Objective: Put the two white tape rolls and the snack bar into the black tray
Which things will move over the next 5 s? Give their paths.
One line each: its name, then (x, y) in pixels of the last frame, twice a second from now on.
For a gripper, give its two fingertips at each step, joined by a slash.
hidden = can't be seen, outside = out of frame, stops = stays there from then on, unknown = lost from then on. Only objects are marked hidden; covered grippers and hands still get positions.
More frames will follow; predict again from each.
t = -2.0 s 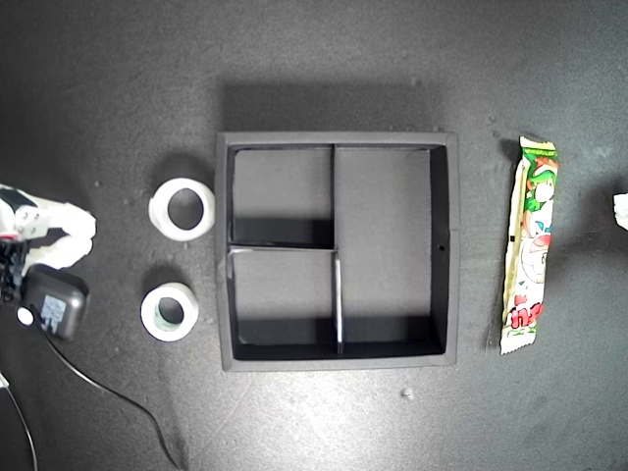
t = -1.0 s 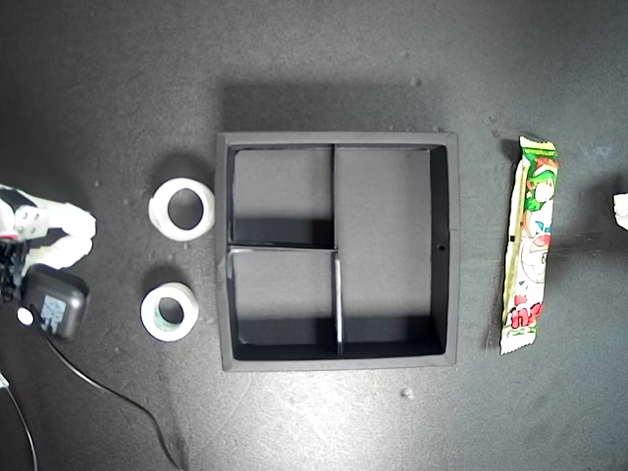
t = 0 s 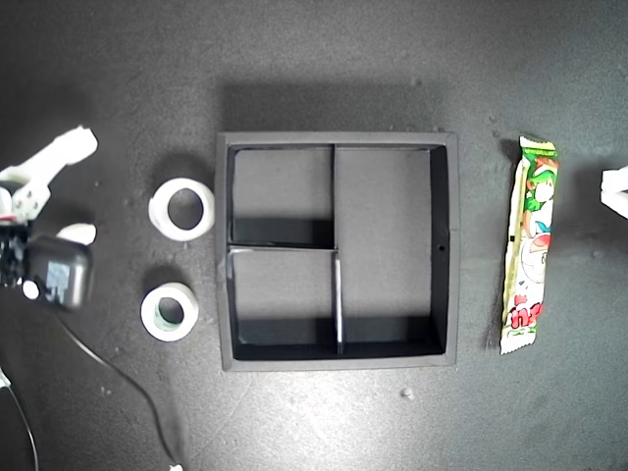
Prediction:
white tape roll: (182, 209) (182, 209) (182, 209) (182, 209) (182, 209) (182, 209) (182, 209) (182, 209) (182, 199) (178, 195) (151, 186)
robot's left gripper: (89, 225)/(93, 167) (90, 204)/(87, 181) (169, 190)/(169, 190) (151, 206)/(152, 199) (141, 219)/(152, 200) (120, 251)/(144, 226) (141, 253)/(165, 230) (151, 238)/(175, 216) (162, 222)/(182, 201) (158, 214)/(164, 207) (127, 208)/(129, 206)
robot's right gripper: (607, 197)/(607, 197) (600, 187)/(600, 187) (586, 182)/(586, 182) outside (604, 209)/(604, 208) (578, 268)/(559, 242) (568, 282)/(544, 257) (578, 279)/(551, 254) (556, 270)/(526, 241) (539, 254)/(525, 239) (534, 255)/(523, 243)

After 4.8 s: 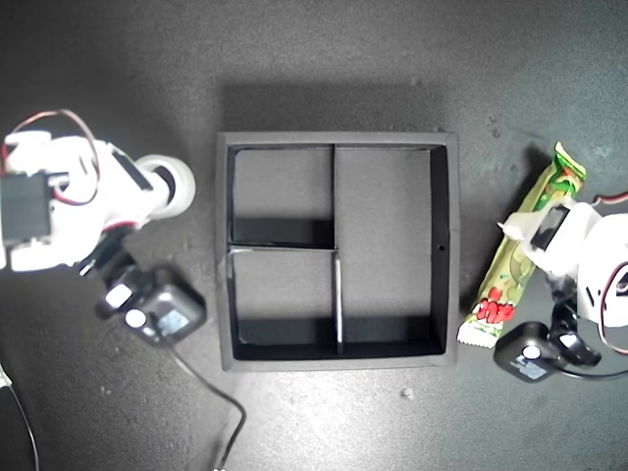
white tape roll: (162, 186) (135, 186) (210, 197) (273, 208) (289, 212) (297, 212) stops
green wrapped snack bar: (522, 247) (534, 273) (456, 289) (391, 303) (385, 308) (355, 306) (365, 270) (367, 263) stops
robot's left gripper: (146, 211)/(149, 208) (126, 209)/(128, 207) (220, 216)/(223, 214) (248, 228)/(250, 226) (265, 232)/(276, 224) (257, 219)/(275, 205) (128, 221)/(153, 191) (99, 308)/(114, 285) (135, 333)/(153, 312) (144, 344)/(162, 324) (142, 346)/(160, 327)
robot's right gripper: (529, 255)/(518, 243) (538, 278)/(526, 268) (462, 315)/(446, 310) (383, 307)/(367, 302) (385, 312)/(370, 306) (389, 322)/(354, 310) (461, 281)/(427, 264) (559, 260)/(559, 259) (605, 292)/(604, 291) (616, 293)/(616, 292) (613, 294)/(613, 293)

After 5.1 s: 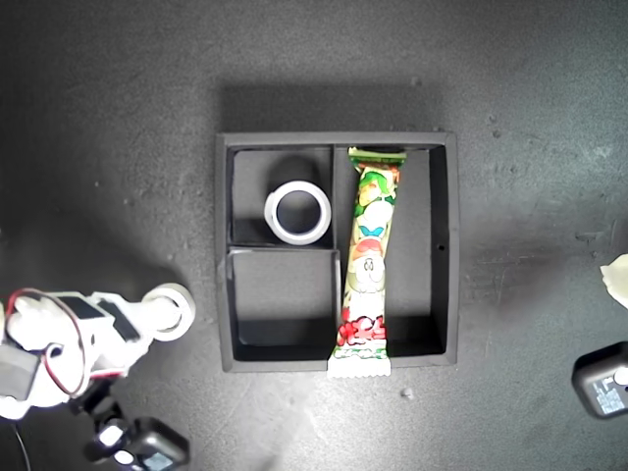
white tape roll: (167, 312) (171, 294) (184, 313) (242, 323) (309, 320) (274, 292) (263, 306) stops
robot's left gripper: (147, 342)/(164, 323) (167, 311)/(169, 309) (143, 323)/(145, 320) (249, 351)/(252, 349) (291, 342)/(294, 340) (254, 319)/(256, 316) (255, 331)/(269, 314) (191, 298)/(191, 297) (77, 235)/(77, 235) (87, 252)/(87, 252) (79, 255)/(79, 254)
robot's right gripper: (612, 297)/(611, 297) (598, 289)/(598, 288) (594, 253)/(594, 253) (618, 232)/(618, 231) (625, 232)/(625, 232) (625, 241)/(625, 241) (625, 240)/(625, 240) (625, 241)/(625, 240) (626, 231)/(626, 231) stops

